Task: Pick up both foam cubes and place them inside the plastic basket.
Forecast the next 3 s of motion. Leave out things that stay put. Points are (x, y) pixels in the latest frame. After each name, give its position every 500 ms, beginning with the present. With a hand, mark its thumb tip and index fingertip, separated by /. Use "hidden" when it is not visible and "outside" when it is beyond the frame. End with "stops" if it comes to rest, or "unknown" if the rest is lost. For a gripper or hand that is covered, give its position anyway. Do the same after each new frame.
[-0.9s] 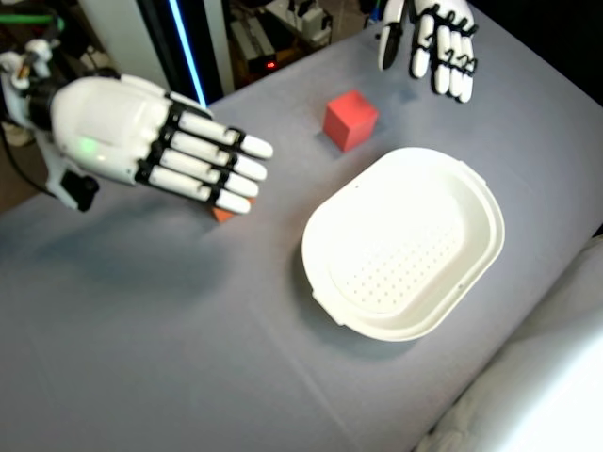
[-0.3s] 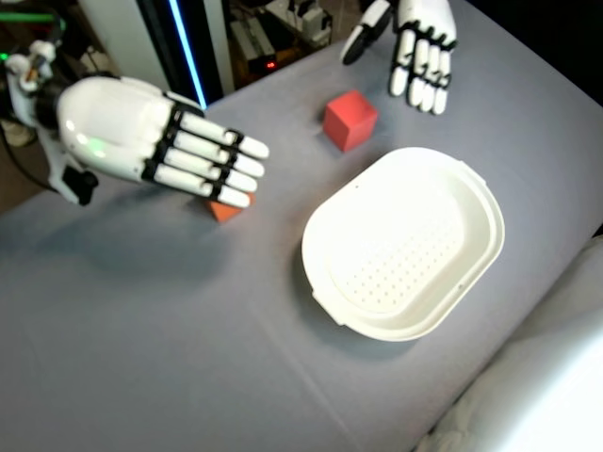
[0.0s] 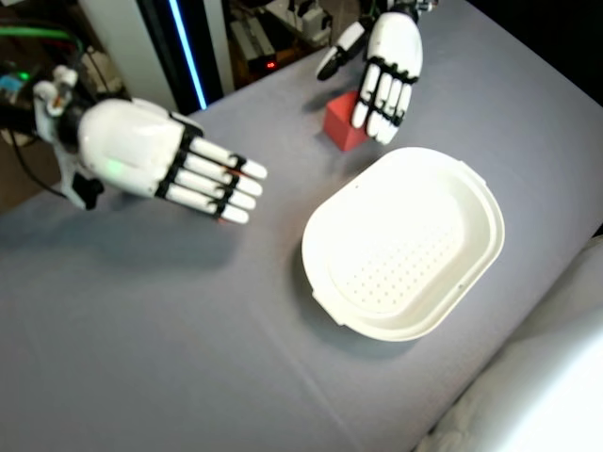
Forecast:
red foam cube: (351, 121) (351, 119) (382, 112) (399, 147) (417, 182) (424, 196) (424, 196)
orange foam cube: (226, 191) (223, 180) (253, 175) (298, 194) (343, 214) (361, 221) (361, 221)
left robot hand: (201, 131)/(266, 173) (204, 161)/(255, 195) (231, 151)/(290, 186) (280, 159)/(342, 207) (328, 168)/(393, 228) (296, 135)/(360, 185) outside
right robot hand: (320, 77)/(357, 126) (334, 99)/(345, 139) (363, 89)/(379, 129) (376, 113)/(419, 156) (390, 137)/(459, 184) (413, 97)/(498, 114) outside

